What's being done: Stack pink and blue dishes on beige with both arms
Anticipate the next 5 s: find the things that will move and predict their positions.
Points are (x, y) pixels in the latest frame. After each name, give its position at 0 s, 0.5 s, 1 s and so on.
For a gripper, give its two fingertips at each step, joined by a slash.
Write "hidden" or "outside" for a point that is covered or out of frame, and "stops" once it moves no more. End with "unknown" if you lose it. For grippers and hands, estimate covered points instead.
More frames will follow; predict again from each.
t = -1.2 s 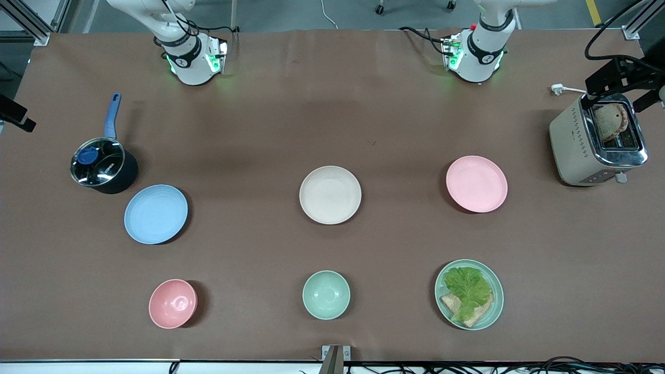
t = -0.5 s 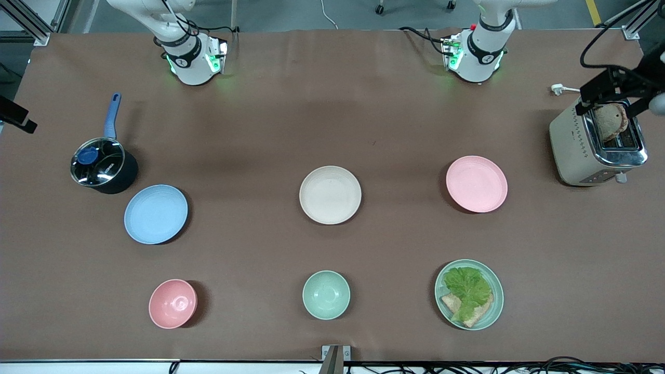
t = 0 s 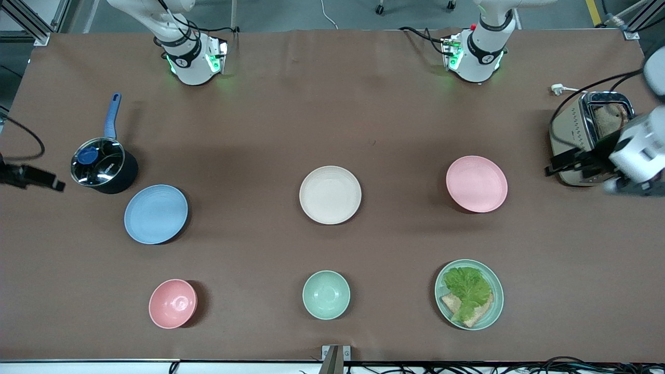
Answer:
pink plate: (477, 184) (477, 184) (477, 184) (476, 185) (457, 186) (399, 185) (355, 181) (344, 185) (336, 189) stops
blue plate: (156, 214) (156, 214) (156, 214) (156, 214) (151, 214) (123, 216) (139, 224) (200, 212) (265, 199) (308, 188) (326, 179)
robot's left gripper: (550, 172)/(584, 174) (509, 190)/(533, 193) (496, 187)/(514, 190) (495, 188)/(500, 189) (493, 190)/(494, 191) (423, 187)/(425, 187) (377, 181)/(379, 182) (363, 182)/(365, 182) (351, 190)/(366, 192) (388, 196)/(414, 201) (457, 197)/(486, 200)
robot's right gripper: (28, 184)/(62, 187) (76, 222)/(101, 221) (116, 218)/(135, 213) (127, 214)/(140, 211) (133, 213)/(134, 213) (93, 215)/(94, 215) (106, 217)/(107, 218) (182, 212)/(184, 212) (245, 190)/(246, 191) (287, 174)/(288, 174) (299, 172)/(300, 172)

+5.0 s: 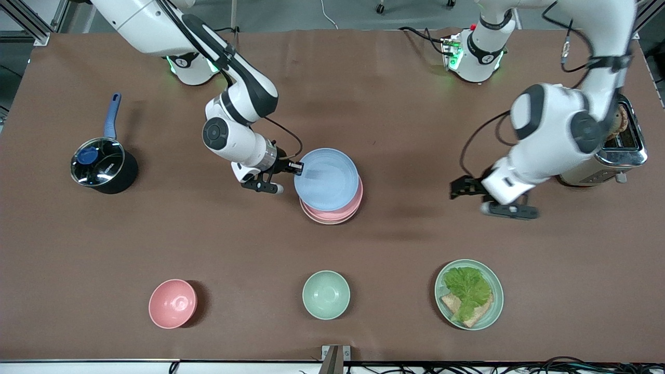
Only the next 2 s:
robot's left gripper: (452, 196)/(481, 200) (532, 170)/(572, 173) (571, 110)/(618, 111) (585, 121)/(632, 120) (586, 118)/(633, 116)
robot's right gripper: (299, 171)/(300, 172) (299, 174)/(304, 174) (228, 189)/(254, 193) (63, 181)/(96, 192) outside/(31, 133)

